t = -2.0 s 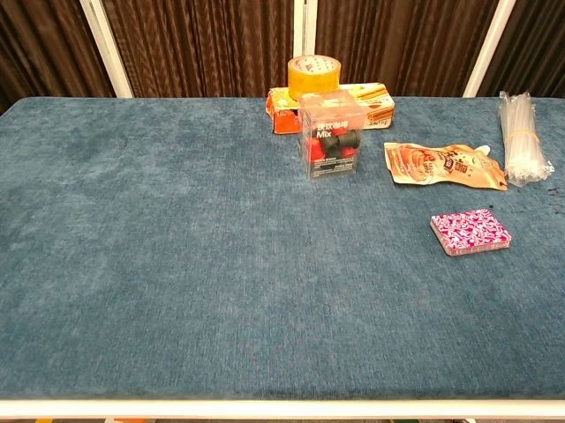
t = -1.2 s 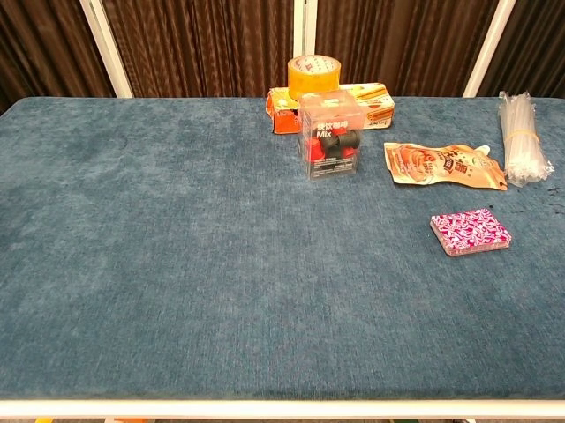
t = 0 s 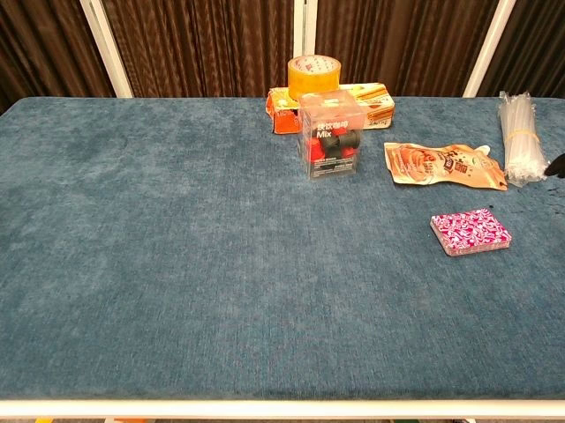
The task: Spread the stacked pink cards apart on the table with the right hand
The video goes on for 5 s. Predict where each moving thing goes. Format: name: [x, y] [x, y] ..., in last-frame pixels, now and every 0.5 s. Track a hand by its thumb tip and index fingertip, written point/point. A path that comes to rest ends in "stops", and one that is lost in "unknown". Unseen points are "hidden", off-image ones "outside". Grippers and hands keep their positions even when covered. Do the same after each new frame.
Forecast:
pink card stack: [471, 230] [471, 230] [471, 230] [471, 230] [471, 230] [471, 226] [455, 210] [365, 204] [353, 225] [351, 232] [351, 232]
right robot hand: [563, 231]/[545, 174] [509, 240]/[464, 185] [484, 254]/[443, 204] [477, 250]/[442, 206] [475, 250]/[447, 214] [475, 246]/[448, 209] [460, 229]/[431, 190] [373, 225]/[343, 189] [362, 243]/[330, 209] [374, 241]/[326, 189] [486, 239]/[434, 182]

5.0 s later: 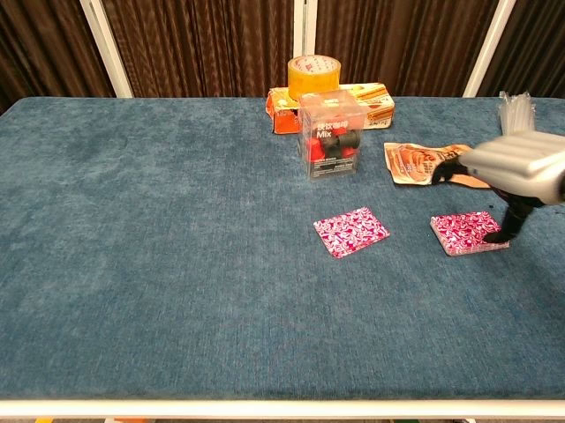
pink card stack: [470, 233] [470, 233] [470, 233] [470, 233] [470, 233] [467, 231] [456, 224] [416, 244] [387, 278] [391, 288] [391, 290]
right robot hand: [486, 239]/[434, 182] [501, 257]/[460, 206] [486, 257]/[447, 208] [478, 257]/[445, 214] [474, 253]/[447, 217] [471, 252]/[444, 216] [461, 245]/[433, 208] [423, 266]/[391, 227] [397, 302]/[359, 262] [405, 310]/[360, 268] [422, 287]/[368, 230]

